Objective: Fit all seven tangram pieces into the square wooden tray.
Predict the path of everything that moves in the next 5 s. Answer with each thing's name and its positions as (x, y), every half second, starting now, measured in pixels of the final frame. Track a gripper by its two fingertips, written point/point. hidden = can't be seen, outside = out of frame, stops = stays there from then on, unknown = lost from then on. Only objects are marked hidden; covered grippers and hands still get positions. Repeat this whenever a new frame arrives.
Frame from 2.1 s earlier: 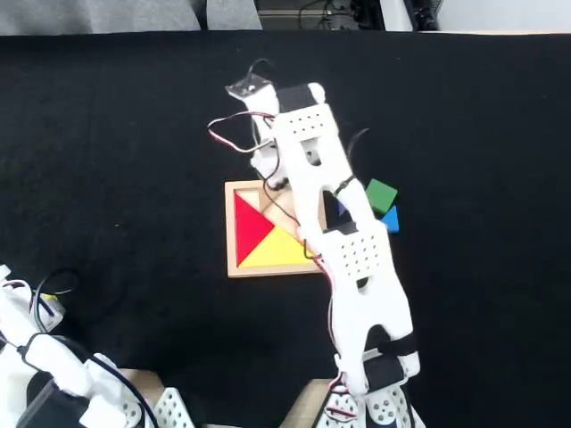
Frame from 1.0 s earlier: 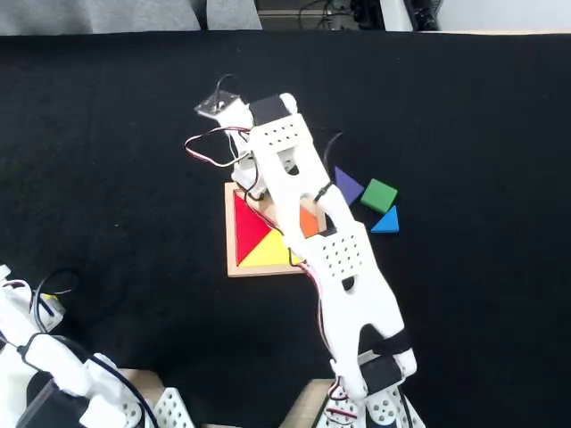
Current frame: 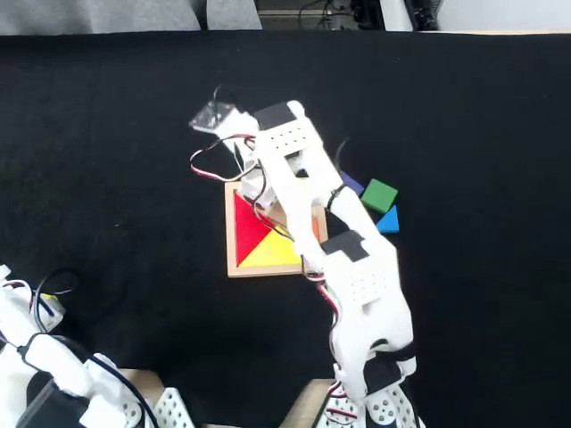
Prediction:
right gripper: (293, 211)/(277, 218) (294, 213)/(282, 222) (352, 179)/(334, 191) (400, 170)/(377, 183) (399, 185)/(375, 198) (391, 189)/(368, 203) (390, 188)/(367, 203) (371, 183)/(349, 199) (327, 174)/(306, 190) (301, 184)/(281, 201) (293, 189)/(273, 207)

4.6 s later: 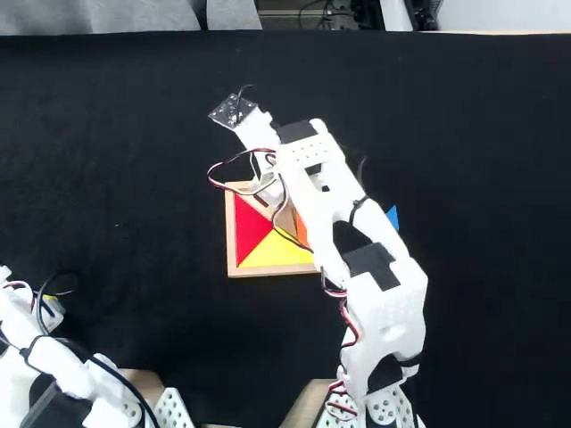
right gripper: (297, 187)/(277, 204) (292, 190)/(272, 207) (287, 193)/(267, 210) (282, 195)/(262, 213) (293, 188)/(274, 205) (297, 193)/(281, 209) (297, 196)/(284, 210) (296, 196)/(284, 209) (281, 187)/(269, 198) (287, 179)/(275, 191) (326, 188)/(312, 201)

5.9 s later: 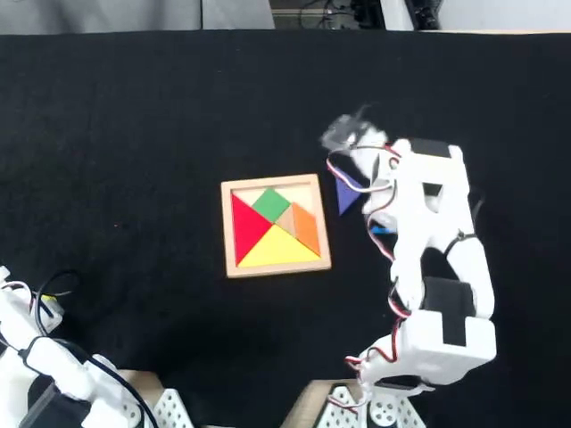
blue small triangle: (388, 223) hidden hidden (397, 210) (396, 208) (396, 208) (398, 206) hidden hidden hidden hidden
right gripper: (395, 204)/(380, 219) (395, 204)/(384, 223) (394, 203)/(387, 227) (410, 201)/(393, 204) (403, 201)/(397, 225) (399, 198)/(395, 219) (400, 197)/(396, 215) (350, 186)/(347, 204) (300, 175)/(297, 193) (274, 181)/(271, 198) (260, 185)/(258, 200)

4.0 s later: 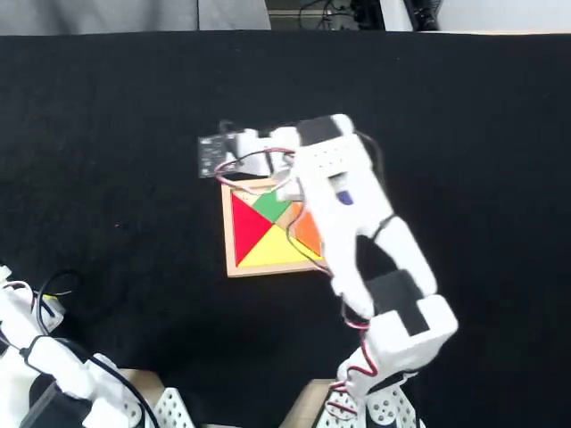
right gripper: (300, 175)/(297, 193) (274, 181)/(271, 198) (260, 185)/(258, 200) (296, 176)/(291, 191) (332, 168)/(325, 181) (360, 164)/(352, 175) (360, 175)/(351, 183) (366, 164)/(356, 172) (372, 154)/(362, 161) (376, 155)/(364, 162) (367, 174)/(351, 180)

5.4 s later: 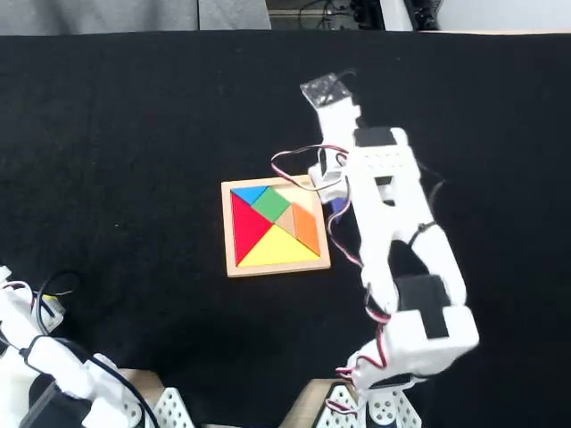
purple triangle: (339, 196) (339, 196) (339, 196) (340, 195) (340, 195) (341, 196) (332, 182) (304, 176) (298, 189) (296, 192) (296, 193)
left gripper: (50, 301)/(55, 297) (50, 301)/(55, 297) (50, 301)/(55, 297) (50, 301)/(55, 297) (50, 301)/(55, 297) (50, 301)/(55, 297) (50, 301)/(55, 297) (50, 301)/(55, 297) (50, 301)/(55, 297) (50, 301)/(55, 297) (65, 242)/(81, 237)
right gripper: (349, 187)/(327, 195) (351, 189)/(326, 198) (351, 190)/(326, 198) (351, 189)/(328, 197) (350, 189)/(329, 197) (351, 190)/(332, 198) (339, 175)/(322, 186) (309, 168)/(297, 184) (303, 181)/(291, 196) (301, 184)/(289, 199) (329, 156)/(314, 168)

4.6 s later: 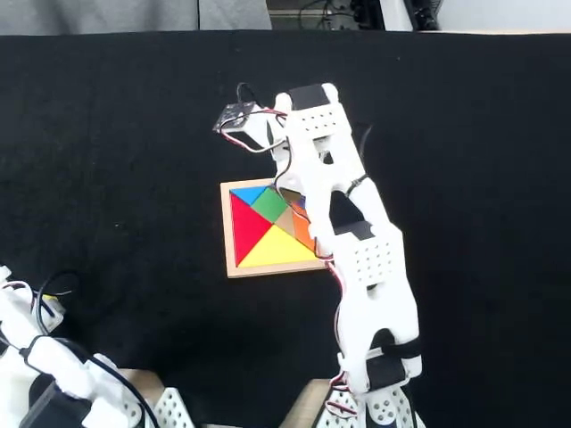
left gripper: (50, 301)/(55, 297) (68, 228)/(87, 222) (87, 154)/(118, 148) (96, 107)/(135, 101) (70, 167)/(94, 165) (44, 227)/(52, 228) (84, 246)/(92, 245) (124, 265)/(133, 262) (135, 284)/(144, 283) (134, 287)/(141, 286) (134, 288)/(141, 287)
right gripper: (301, 185)/(289, 200) (336, 149)/(320, 160) (371, 113)/(351, 120) (402, 97)/(381, 100) (412, 157)/(406, 158) (423, 218)/(432, 217) (389, 228)/(398, 226) (356, 239)/(364, 236) (346, 268)/(353, 266) (350, 285)/(356, 283) (351, 289)/(357, 286)

